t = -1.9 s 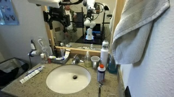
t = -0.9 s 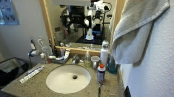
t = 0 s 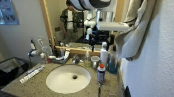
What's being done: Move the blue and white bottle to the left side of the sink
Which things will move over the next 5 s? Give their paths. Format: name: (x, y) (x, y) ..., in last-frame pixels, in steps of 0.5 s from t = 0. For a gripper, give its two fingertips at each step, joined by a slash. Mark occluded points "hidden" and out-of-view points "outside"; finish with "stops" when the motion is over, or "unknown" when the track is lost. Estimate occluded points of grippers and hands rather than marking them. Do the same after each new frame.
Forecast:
blue and white bottle with orange cap: (101, 73) (101, 73) (101, 73) (101, 73) (101, 73) (101, 73) (101, 73) (101, 73) (101, 69) (96, 64) (88, 62)
light grey towel: (134, 29) (134, 28) (134, 28) (134, 27) (134, 27) (135, 27) (135, 27) (135, 27) (135, 25) (133, 26) (133, 27)
gripper: (107, 50)/(94, 51) (108, 51)/(96, 52) (108, 53)/(96, 54) (106, 58)/(96, 60) (105, 64)/(96, 67) (104, 66)/(98, 68) (103, 67)/(99, 68) (104, 66)/(100, 67) (104, 62)/(100, 63) (99, 56)/(95, 57) (88, 54)/(84, 55)

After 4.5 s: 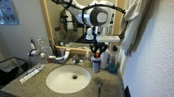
blue and white bottle with orange cap: (97, 64) (88, 62) (80, 61) (73, 59) (68, 58) (65, 58) (63, 59) (63, 59) (63, 59) (61, 59) (56, 59)
light grey towel: (133, 26) (133, 27) (133, 29) (133, 30) stops
gripper: (99, 57)/(95, 57) (88, 54)/(85, 55) (80, 53)/(77, 53) (75, 52)/(72, 52) (70, 51)/(67, 51) (66, 51)/(64, 52) (64, 52)/(62, 53) (64, 52)/(63, 53) (65, 52)/(64, 53) (63, 51)/(63, 52) (56, 53)/(55, 53)

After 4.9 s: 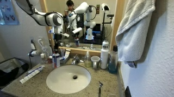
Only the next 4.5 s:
blue and white bottle with orange cap: (56, 60) (54, 59) (52, 58) (51, 58) (52, 59) (52, 60) stops
gripper: (57, 53)/(57, 53) (51, 53)/(51, 54) (51, 51)/(50, 52) (52, 51)/(52, 52) (52, 52)/(52, 54) (53, 54)/(53, 55) (53, 53)/(53, 55) (54, 52)/(53, 55) (61, 50)/(60, 53) (69, 47)/(67, 50)

